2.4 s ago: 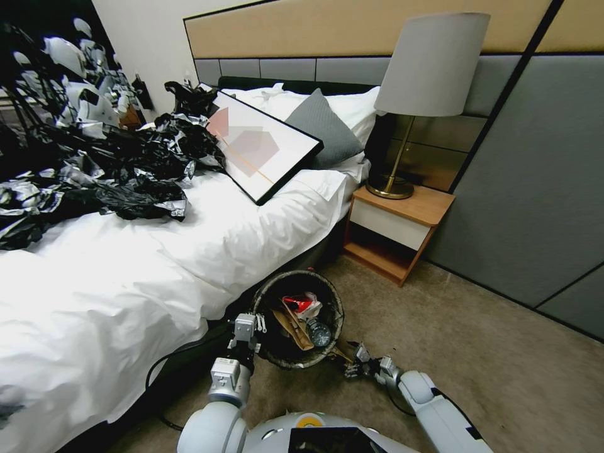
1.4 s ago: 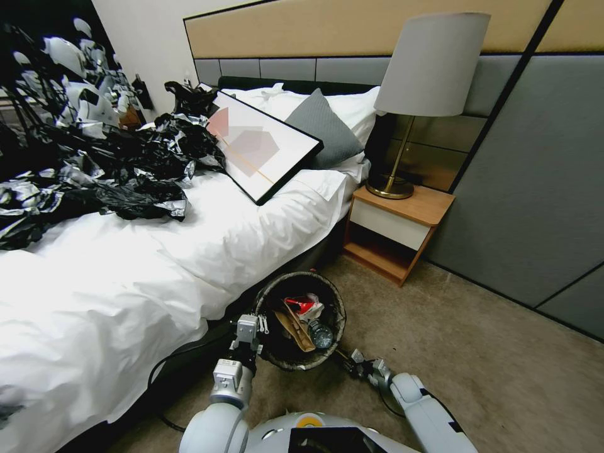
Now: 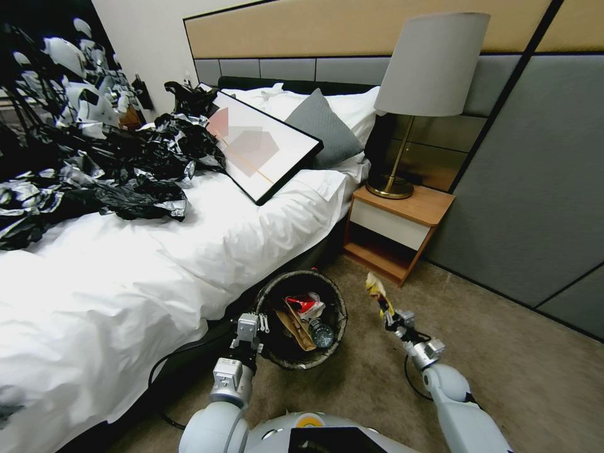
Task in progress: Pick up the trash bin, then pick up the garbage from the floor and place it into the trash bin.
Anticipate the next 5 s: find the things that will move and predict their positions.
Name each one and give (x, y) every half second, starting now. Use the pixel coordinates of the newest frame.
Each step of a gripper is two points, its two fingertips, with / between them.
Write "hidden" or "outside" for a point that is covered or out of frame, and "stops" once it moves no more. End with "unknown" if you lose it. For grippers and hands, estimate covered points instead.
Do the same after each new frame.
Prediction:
yellow snack wrapper: (379, 294) (359, 271) (319, 282) (293, 301) (295, 305) (294, 306) (291, 306) (289, 306) (289, 308) (286, 311) (288, 313)
robot's right gripper: (379, 296)/(379, 296) (361, 260)/(361, 260) (308, 288)/(307, 288) (293, 308)/(293, 308) (298, 310)/(298, 310) (306, 307)/(296, 318) (313, 303)/(293, 328) (317, 300)/(296, 327) (357, 257)/(322, 279) (409, 266)/(370, 277) (408, 278)/(371, 286)

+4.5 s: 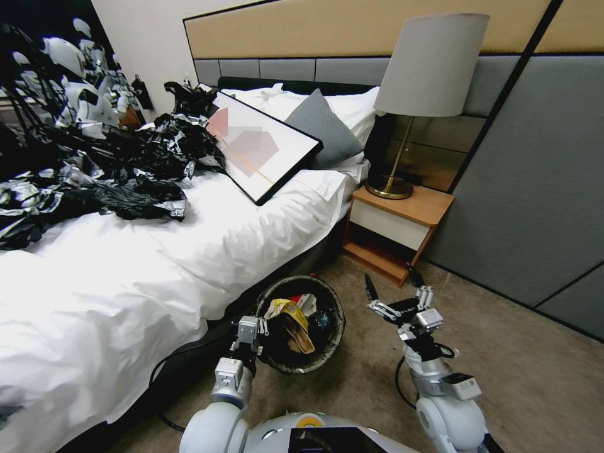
trash bin with black liner: (300, 325) (299, 322) (303, 327) (306, 333) (308, 337) (308, 339) (307, 340) (306, 342) (305, 341) stops
yellow snack wrapper: (286, 311) (288, 313) (302, 333) (315, 352) (326, 368) (326, 369) (326, 370) (325, 372) (324, 372) stops
robot's left gripper: (264, 304)/(264, 304) (264, 302)/(264, 302) (266, 302)/(266, 302) (270, 309)/(270, 309) (272, 314)/(272, 314) (272, 315)/(272, 315) (272, 316)/(272, 316) (272, 317)/(272, 317) (270, 317)/(270, 317) stops
robot's right gripper: (409, 266)/(370, 277) (408, 278)/(371, 286) (407, 274)/(370, 281) (402, 273)/(366, 280) (402, 272)/(366, 279) (401, 271)/(366, 279) (400, 269)/(364, 278) stops

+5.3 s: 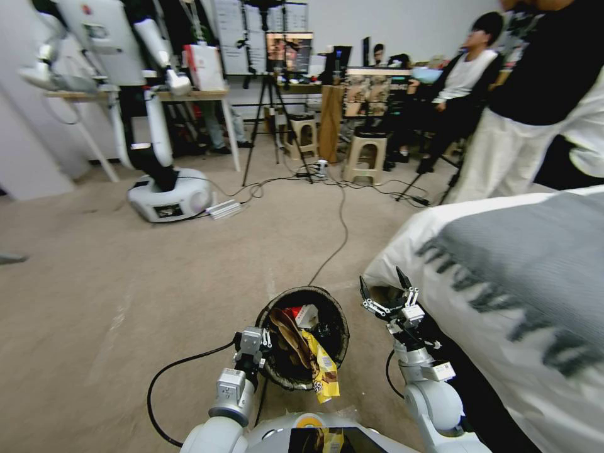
trash bin with black liner: (303, 338) (304, 337) (305, 337) (298, 330) (279, 317) (255, 321) (247, 336) stops
yellow snack wrapper: (322, 368) (323, 367) (324, 366) (317, 358) (302, 342) (282, 339) (274, 348) (274, 350) (274, 344) (273, 336) (273, 338)
robot's left gripper: (267, 315)/(267, 315) (270, 315)/(270, 315) (269, 314)/(269, 314) (262, 309)/(262, 309) (243, 300)/(243, 300) (219, 313)/(219, 313) (213, 332)/(213, 332) (218, 340)/(218, 340) (221, 342)/(221, 342) (219, 340)/(234, 334) (212, 336)/(241, 325)
robot's right gripper: (395, 269)/(360, 278) (395, 270)/(360, 279) (394, 270)/(359, 280) (395, 270)/(359, 279) (395, 271)/(360, 280) (393, 274)/(358, 284) (390, 276)/(356, 286) (390, 278)/(356, 287) (388, 279)/(354, 289) (384, 282)/(351, 293) (383, 283)/(350, 294)

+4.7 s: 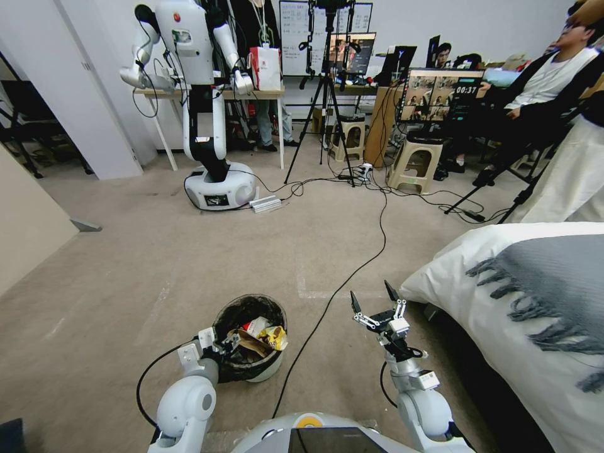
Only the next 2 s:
robot's left gripper: (215, 340)/(238, 331) (213, 332)/(242, 321) (209, 296)/(244, 293) (207, 279)/(247, 282) (199, 280)/(240, 281)
robot's right gripper: (384, 282)/(351, 293) (383, 283)/(350, 294) (388, 282)/(354, 290) (399, 283)/(362, 286) (404, 284)/(366, 285)

